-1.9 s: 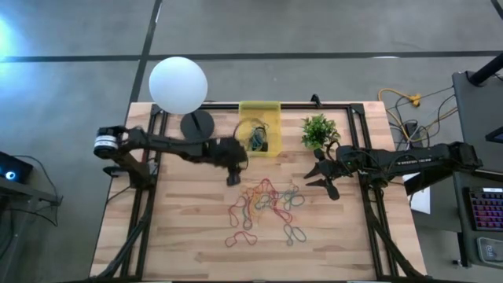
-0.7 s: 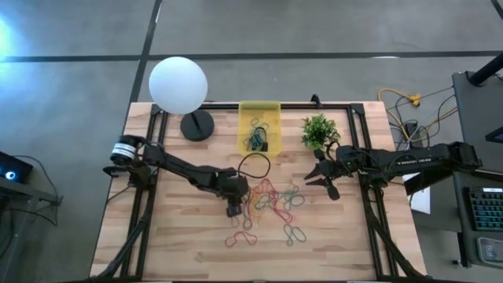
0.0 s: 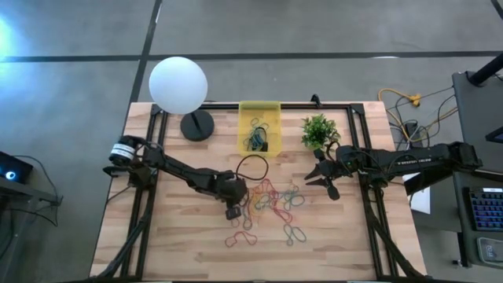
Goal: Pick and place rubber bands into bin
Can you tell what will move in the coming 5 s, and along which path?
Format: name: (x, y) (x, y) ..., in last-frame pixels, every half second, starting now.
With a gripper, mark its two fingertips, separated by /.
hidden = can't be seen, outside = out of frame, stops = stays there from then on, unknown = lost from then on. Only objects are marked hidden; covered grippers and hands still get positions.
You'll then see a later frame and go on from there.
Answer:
red rubber band: (237, 211) (238, 210) (242, 197) (248, 168) (253, 139) stops
robot's left gripper: (240, 198)/(240, 199) (242, 192)/(242, 192) (244, 178)/(244, 178) (256, 144)/(256, 144) (252, 120)/(252, 120) (253, 125)/(253, 125) (256, 131)/(256, 131) (255, 135)/(257, 140) (247, 175)/(247, 179) (245, 181)/(245, 186) (246, 185)/(246, 189)

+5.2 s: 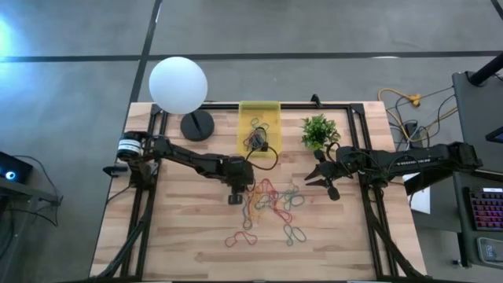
yellow rubber band: (249, 193) (249, 193) (252, 186) (256, 173) (256, 158) (253, 143) (251, 134) (252, 138) stops
robot's left gripper: (247, 185)/(247, 188) (248, 186)/(248, 186) (251, 175)/(251, 175) (260, 167)/(260, 167) (260, 145)/(260, 145) (253, 125)/(253, 125) (250, 123)/(250, 124) (247, 125)/(249, 130) (246, 162)/(246, 167) (238, 201)/(237, 207) (243, 224)/(243, 229)

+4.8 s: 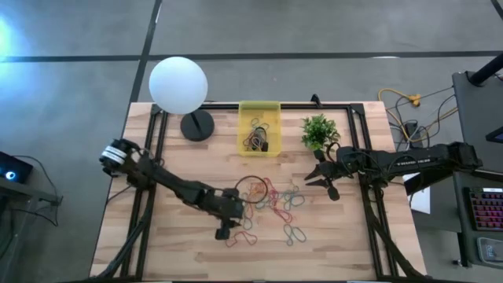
red rubber band: (240, 239) (240, 239) (241, 239) (242, 239) (245, 236) (251, 229) (259, 189) (258, 139) (257, 141) stops
robot's left gripper: (242, 219)/(241, 225) (244, 230)/(243, 235) (244, 231)/(243, 237) (242, 234)/(242, 236) (246, 230)/(246, 230) (255, 219)/(255, 219) (262, 177)/(262, 177) (259, 130)/(259, 130) (258, 127)/(258, 127) (258, 131)/(259, 132) (258, 134)/(259, 140)

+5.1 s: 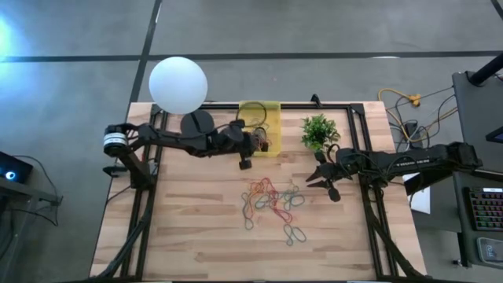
robot's left gripper: (257, 140)/(259, 146) (254, 169)/(255, 175) (248, 177)/(248, 183) (241, 176)/(242, 182) stops
robot's right gripper: (306, 186)/(305, 183) (297, 194)/(296, 190) (280, 198)/(279, 194) stops

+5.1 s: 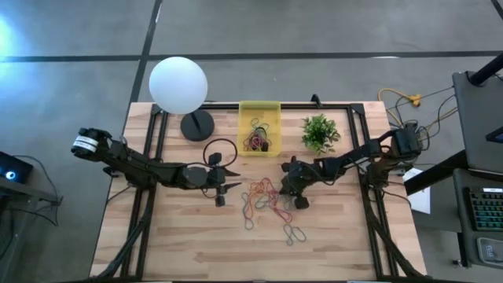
green rubber band: (284, 199) (281, 193) (269, 162) (255, 135) (251, 136) stops
robot's left gripper: (240, 176)/(241, 182) (240, 176)/(241, 182) (241, 175)/(241, 182) (241, 175)/(241, 182) (240, 175)/(241, 182) (240, 175)/(241, 182) (240, 187)/(239, 193) (246, 189)/(245, 195) stops
robot's right gripper: (279, 194)/(279, 194) (277, 185)/(277, 185) (268, 155)/(268, 155) (256, 129)/(256, 129) (255, 130)/(255, 130) (261, 136)/(261, 131) (273, 166)/(271, 160) (292, 188)/(290, 183) (289, 196)/(286, 192) (283, 204)/(280, 200) (280, 202)/(279, 199)

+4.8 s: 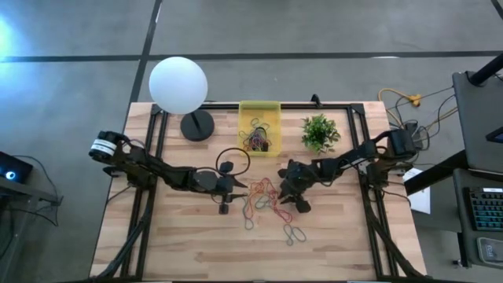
yellow rubber band: (287, 194) (286, 195) (285, 196) (285, 195) (281, 177) (275, 145) (260, 134) (257, 136) stops
robot's right gripper: (280, 204)/(278, 200) (280, 204)/(278, 200) (279, 202)/(279, 202) (280, 199)/(280, 199) (279, 175)/(279, 175) (274, 140)/(274, 140) (260, 129)/(260, 129) (256, 133)/(256, 133) (257, 141)/(257, 136) (266, 149)/(265, 143) (286, 180)/(284, 175)

